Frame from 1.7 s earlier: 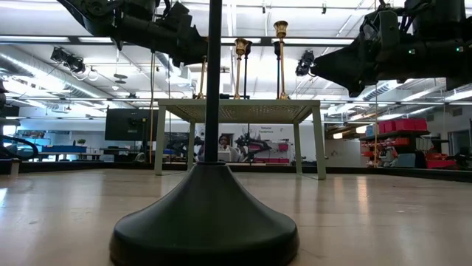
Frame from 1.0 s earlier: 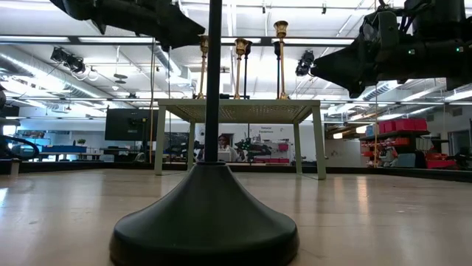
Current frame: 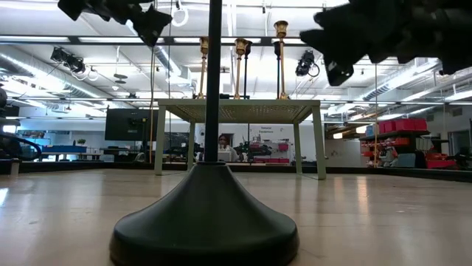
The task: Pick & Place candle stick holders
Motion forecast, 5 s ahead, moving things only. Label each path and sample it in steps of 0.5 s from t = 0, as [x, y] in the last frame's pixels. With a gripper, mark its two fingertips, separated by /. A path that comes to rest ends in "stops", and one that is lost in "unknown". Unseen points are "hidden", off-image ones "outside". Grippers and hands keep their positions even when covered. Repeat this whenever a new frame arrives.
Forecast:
black candlestick holder: [209, 133] [209, 133] [209, 133] [209, 133] [209, 132] [206, 129] [185, 93] [229, 41] [234, 25] [219, 18] [204, 16]
robot's left gripper: [171, 19]/outside outside outside outside outside outside outside [158, 4]/outside outside outside [200, 8]/outside
robot's right gripper: [314, 23]/[303, 38] outside outside outside outside outside [183, 2]/[183, 3] outside outside outside outside

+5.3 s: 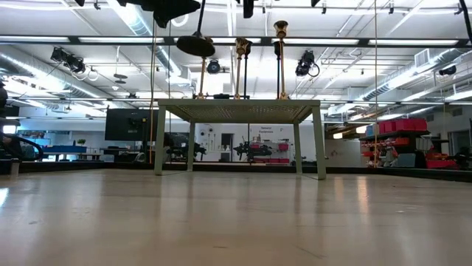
black candlestick holder: [201, 16] [195, 20] [196, 22] [196, 22] [196, 22] [188, 25] [179, 28] [173, 34] [186, 50] [197, 62] [204, 68]
robot's left gripper: [200, 6]/outside [210, 13]/outside [210, 8]/[210, 2] [210, 6]/[210, 6] [210, 7]/[210, 7] [196, 8]/[196, 8] [181, 23]/[181, 23] [182, 32]/[182, 32] [196, 54]/[196, 54] [205, 66]/[205, 66] [213, 73]/[213, 73]
robot's right gripper: outside outside outside outside outside outside outside outside outside outside/[285, 14] [293, 2]/[286, 17]

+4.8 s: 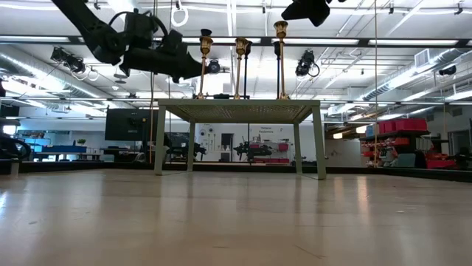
robot's left gripper: [211, 69]/[211, 69] [216, 76]/[216, 76] [216, 77]/[216, 76] [216, 77]/[217, 76] [215, 78]/[217, 74] [199, 76]/[201, 72] [177, 65]/[177, 59] [167, 37]/[161, 24] [166, 58]/[162, 47] [154, 83]/[147, 77] [148, 104]/[143, 100]
robot's right gripper: [293, 2]/[286, 17] [289, 8]/[284, 20] [289, 8]/[284, 20] [287, 6]/[283, 19] [282, 10]/[280, 21] [280, 20]/[280, 28] [301, 29]/[302, 37] [328, 28]/[327, 39] [334, 37]/[331, 49] [340, 48]/[336, 59] [348, 56]/[342, 67]

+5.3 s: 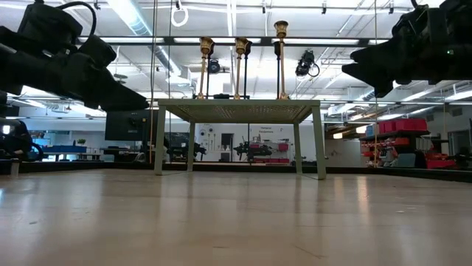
robot's left gripper: [148, 106]/[144, 102] [148, 106]/[144, 102] [144, 61]/[140, 52] [128, 26]/[123, 13] [122, 15]/[115, 2] [122, 15]/[115, 2] [122, 15]/[115, 2] [127, 29]/[122, 17] [131, 76]/[127, 69] stops
robot's right gripper: [348, 57]/[342, 68] [348, 57]/[342, 68] [372, 6]/[363, 23] outside outside [391, 1]/[378, 17] [389, 56]/[374, 68] stops

